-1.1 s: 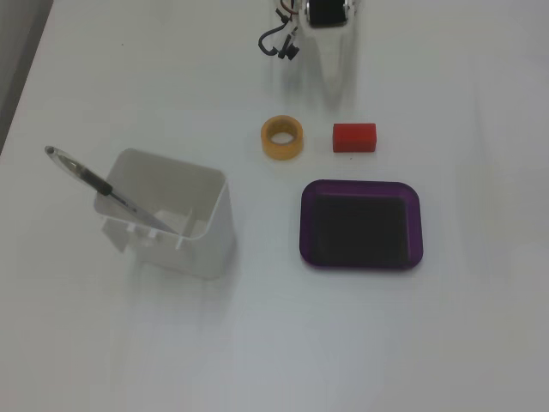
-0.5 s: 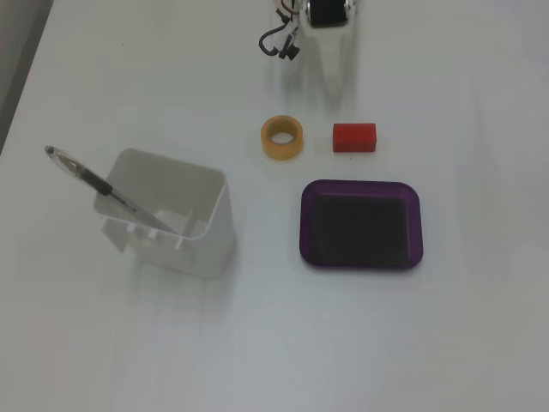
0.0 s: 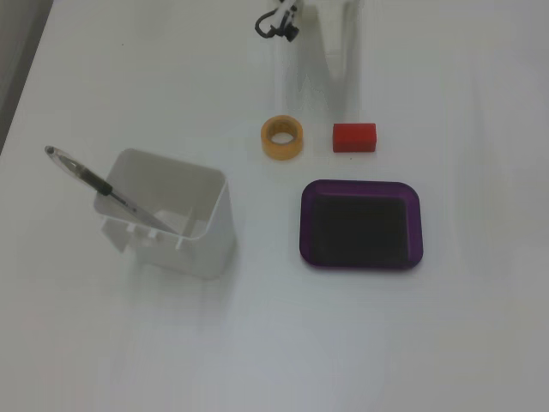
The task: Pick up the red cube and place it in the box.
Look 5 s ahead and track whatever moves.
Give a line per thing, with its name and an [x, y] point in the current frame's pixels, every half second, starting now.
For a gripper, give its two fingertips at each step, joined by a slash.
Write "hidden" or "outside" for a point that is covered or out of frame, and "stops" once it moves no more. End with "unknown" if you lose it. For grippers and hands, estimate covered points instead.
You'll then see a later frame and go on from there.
red cube: [354, 137] [354, 137] [354, 137] [354, 137] [358, 127] [353, 139] [335, 188] [331, 203] [332, 208] stops
white robot gripper: [335, 79]/[335, 73] [353, 143]/[351, 115] [365, 169]/[363, 133] [358, 170]/[359, 136] [364, 154]/[364, 128] [359, 163]/[359, 141] [339, 209]/[340, 185] [335, 223]/[336, 199] [333, 227]/[335, 204] [354, 188]/[352, 153] [347, 50]/[345, 28]

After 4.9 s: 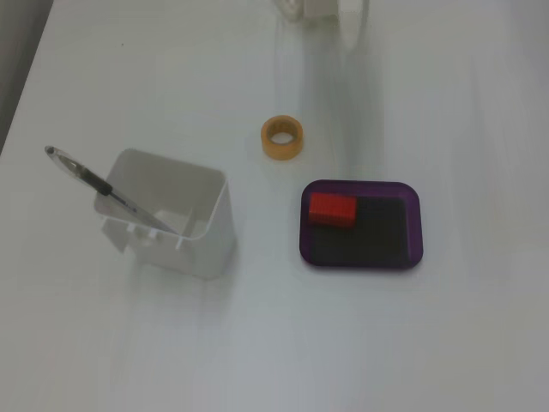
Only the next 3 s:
white robot gripper: [350, 50]/[348, 26] [333, 51]/[333, 36] [330, 89]/[330, 75] [330, 104]/[330, 91] [332, 99]/[331, 90] stops

